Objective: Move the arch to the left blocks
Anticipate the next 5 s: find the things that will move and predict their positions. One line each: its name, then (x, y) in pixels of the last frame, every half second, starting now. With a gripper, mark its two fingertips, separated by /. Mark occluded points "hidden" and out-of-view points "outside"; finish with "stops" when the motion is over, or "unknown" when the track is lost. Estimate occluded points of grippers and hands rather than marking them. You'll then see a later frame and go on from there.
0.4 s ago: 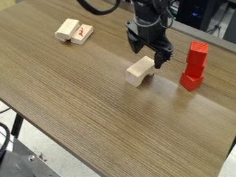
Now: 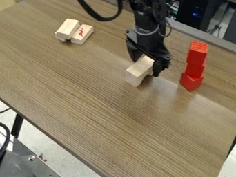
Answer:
wooden arch block: (140, 71) (139, 71) (138, 71) (121, 62) (108, 44) (99, 30) (93, 20) (87, 16) (81, 14) (75, 13) (70, 11)
black robot gripper: (135, 62)/(156, 76) (137, 62)/(155, 73) (138, 62)/(154, 71) (122, 53)/(137, 61) (108, 35)/(126, 42) (99, 20)/(116, 27) (92, 11)/(109, 17) (86, 7)/(102, 13) (80, 7)/(96, 12) (74, 6)/(90, 11) (69, 6)/(84, 10)

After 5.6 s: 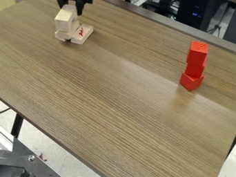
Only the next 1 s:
black robot gripper: (63, 11)/(79, 15) (61, 15)/(79, 19) (57, 16)/(81, 21)

